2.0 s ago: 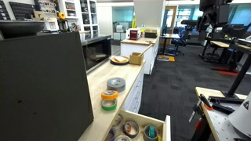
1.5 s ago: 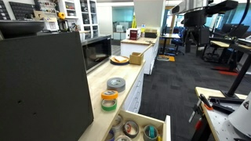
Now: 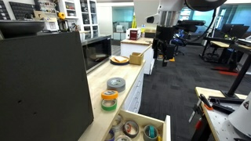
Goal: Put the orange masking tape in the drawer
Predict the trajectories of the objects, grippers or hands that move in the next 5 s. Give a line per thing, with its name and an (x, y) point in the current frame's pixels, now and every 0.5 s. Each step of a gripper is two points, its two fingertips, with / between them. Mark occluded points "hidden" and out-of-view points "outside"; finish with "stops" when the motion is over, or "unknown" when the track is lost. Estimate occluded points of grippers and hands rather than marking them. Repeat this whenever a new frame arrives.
gripper: (155, 58)/(163, 65) (140, 67)/(147, 76) (129, 72)/(136, 80) (121, 77)/(128, 84) (120, 77)/(128, 85) (119, 83)/(128, 90) (114, 91)/(124, 97) (110, 93)/(119, 99) (110, 96)/(115, 99) (112, 97)/(114, 98) (113, 98)/(115, 99)

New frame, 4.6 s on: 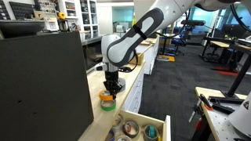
orange masking tape roll: (107, 95) (107, 98) (107, 100) (111, 102) (115, 103) (120, 105) (129, 110) (137, 131) (142, 135) (143, 135) (144, 137)
gripper: (112, 97)/(114, 98) (113, 99)/(115, 99) (113, 102)/(115, 103) (112, 102)/(113, 103) (110, 99)/(112, 101) (128, 107)/(130, 109) (135, 110)/(137, 112) (144, 135)/(147, 137) (150, 139)/outside (150, 137)/(153, 138) (142, 133)/(150, 137)

